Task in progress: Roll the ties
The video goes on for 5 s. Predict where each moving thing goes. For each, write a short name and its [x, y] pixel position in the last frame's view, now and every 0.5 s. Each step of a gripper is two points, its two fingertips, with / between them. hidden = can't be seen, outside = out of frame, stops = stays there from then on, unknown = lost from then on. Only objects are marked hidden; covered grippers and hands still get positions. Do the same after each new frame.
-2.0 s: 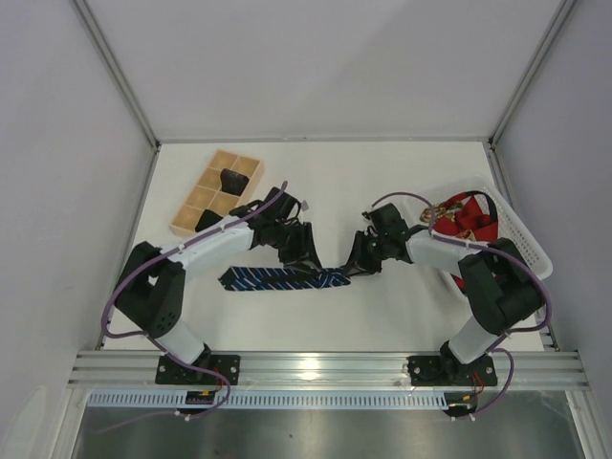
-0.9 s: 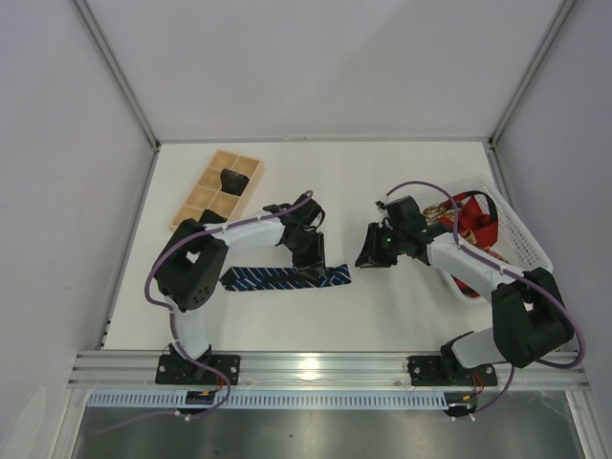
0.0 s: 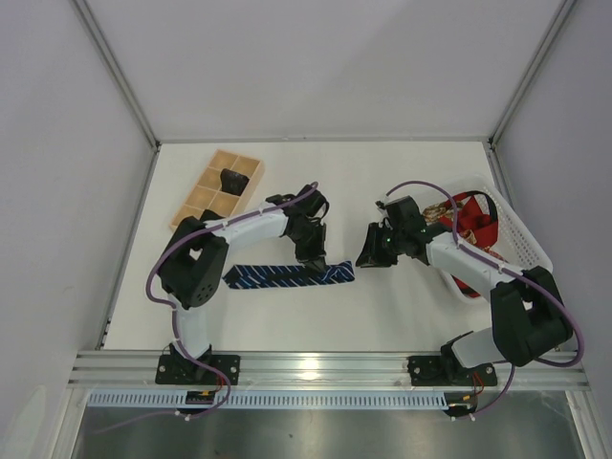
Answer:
navy striped tie: [289, 275] [286, 275] [285, 274] [285, 274] [285, 274] [285, 274] [285, 274] [288, 272] [302, 269] [315, 266] [321, 264]
robot's left gripper: [325, 271]/[325, 271] [317, 269]/[317, 269] [314, 270]/[320, 269] [318, 262]/[320, 262] [321, 267]/[322, 267] [321, 270]/[322, 270] [319, 269]/[320, 269] [322, 270]/[323, 270] [343, 274]/[343, 274] [353, 278]/[354, 278] [351, 280]/[352, 280]
robot's right gripper: [357, 263]/[360, 264] [357, 266]/[360, 267] [344, 265]/[346, 265] [341, 268]/[343, 268] [341, 253]/[356, 255] [341, 266]/[352, 267] [340, 265]/[343, 265] [343, 263]/[343, 263] [360, 271]/[360, 271] [364, 270]/[364, 270] [356, 263]/[356, 263]

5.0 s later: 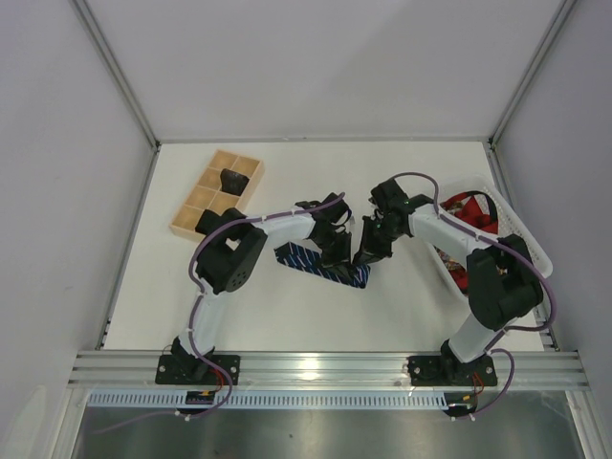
navy striped tie: [321, 264] [318, 265] [314, 267] [312, 267] [310, 268] [307, 269] [307, 269] [308, 268] [309, 267] [312, 269] [314, 275]
robot's left gripper: [351, 280]/[352, 280] [339, 281]/[340, 281] [324, 266]/[324, 266] [319, 274]/[319, 274] [318, 274]/[318, 274] [313, 273]/[313, 273] [314, 284]/[314, 284] [320, 284]/[320, 284] [321, 278]/[321, 278] [310, 289]/[310, 289] [298, 303]/[298, 303]
robot's right gripper: [356, 264]/[356, 264] [353, 262]/[353, 262] [349, 261]/[349, 261] [334, 265]/[334, 265] [322, 266]/[334, 267] [335, 248]/[346, 251] [341, 244]/[344, 245] [335, 248]/[338, 249] [329, 251]/[332, 252] [343, 255]/[345, 255] [342, 288]/[344, 289]

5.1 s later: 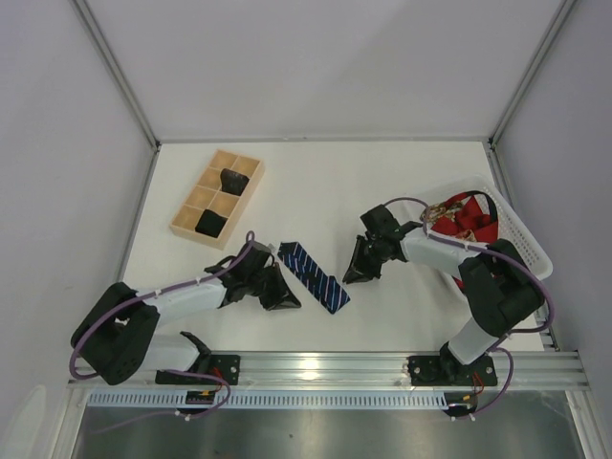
navy striped tie: [314, 277] [315, 277] [315, 277] [315, 277] [315, 276] [314, 277] [314, 277] [314, 278] [313, 279] [304, 282] [293, 296]
robot's left gripper: [300, 304]/[300, 304] [315, 289]/[315, 289] [317, 290]/[317, 290] [320, 290]/[320, 290] [314, 292]/[314, 292] [312, 300]/[312, 300] [309, 302]/[309, 302] [317, 265]/[317, 265] [312, 263]/[312, 263] [302, 265]/[302, 265] [281, 292]/[282, 292]
robot's right gripper: [344, 280]/[346, 281] [346, 281]/[348, 282] [343, 280]/[345, 280] [335, 285]/[337, 286] [342, 273]/[343, 273] [332, 280]/[334, 281] [335, 273]/[337, 273] [356, 289]/[361, 290] [352, 321]/[353, 322] [338, 314]/[338, 315] [342, 289]/[343, 290]

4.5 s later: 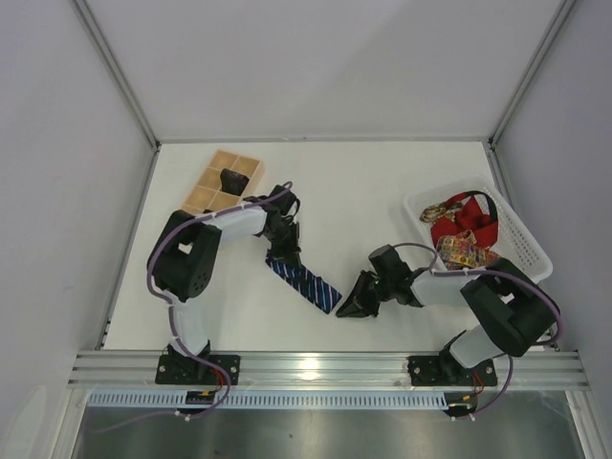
navy striped tie: [303, 282] [292, 297] stops
robot's left gripper: [300, 267]/[300, 267] [280, 291]/[282, 290] [260, 299]/[269, 298] [251, 308]/[261, 307] [259, 308]/[265, 307] [259, 312]/[263, 311] [261, 306]/[261, 306] [267, 291]/[267, 291] [258, 285]/[267, 285] [305, 293]/[305, 292] [308, 295]/[308, 295]
robot's right gripper: [337, 313]/[337, 313] [344, 288]/[345, 289] [354, 294]/[355, 295] [352, 293]/[353, 294] [351, 293]/[353, 294] [351, 294]/[352, 294] [351, 294]/[353, 294] [351, 294]/[353, 295] [349, 295]/[354, 298] [335, 294]/[350, 303] [322, 296]/[335, 305]

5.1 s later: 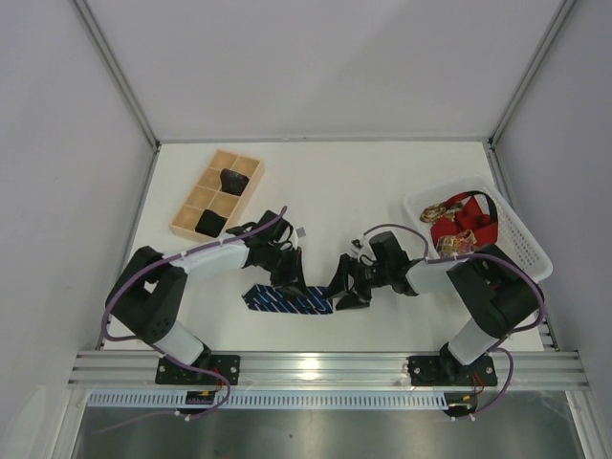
navy striped tie: [289, 299] [288, 300] [286, 301] [285, 303] [283, 304] [283, 304] [282, 304] [282, 305] [279, 305] [272, 306] [266, 311]
robot's left gripper: [308, 296]/[308, 296] [302, 305]/[302, 305] [301, 305]/[301, 305] [300, 307]/[300, 307] [301, 308]/[301, 308] [297, 306]/[299, 305] [291, 299]/[293, 298] [292, 300]/[293, 300] [291, 300]/[292, 300] [284, 298]/[286, 298] [279, 304]/[279, 304]
robot's right gripper: [322, 297]/[335, 306] [317, 301]/[328, 308] [314, 301]/[324, 306] [315, 302]/[324, 306] [315, 304]/[321, 306] [312, 302]/[322, 304] [310, 301]/[323, 304] [311, 300]/[323, 302] [305, 294]/[316, 296] [298, 292]/[309, 294] [287, 293]/[298, 295]

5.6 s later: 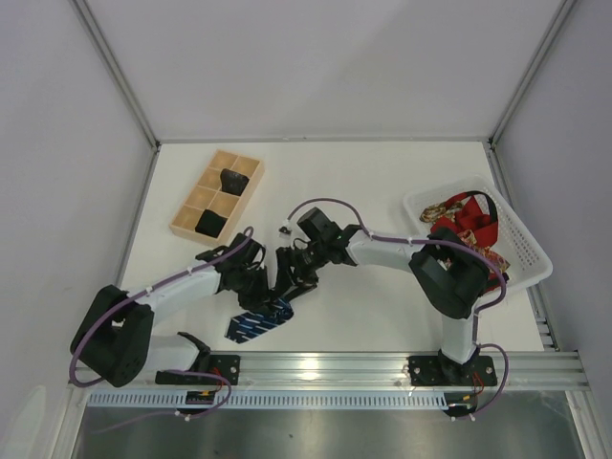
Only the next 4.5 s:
navy striped tie: [259, 319] [253, 323] [250, 327] [248, 330] [247, 330] [252, 327] [252, 327] [251, 327] [248, 327] [243, 319]
robot's left gripper: [272, 311]/[272, 311] [262, 318]/[267, 317] [247, 325]/[252, 323] [213, 289]/[217, 287] [211, 284]/[216, 281] [234, 283]/[238, 281] [244, 286]/[246, 286] [245, 288]/[246, 288] [244, 291]/[245, 291] [229, 277]/[232, 276]
robot's right gripper: [274, 299]/[285, 300] [266, 307]/[276, 308] [260, 308]/[270, 308] [250, 321]/[260, 320] [238, 325]/[249, 324] [265, 292]/[277, 290] [291, 327]/[295, 324] [281, 333]/[281, 333] [268, 338]/[268, 338] [266, 314]/[266, 314]

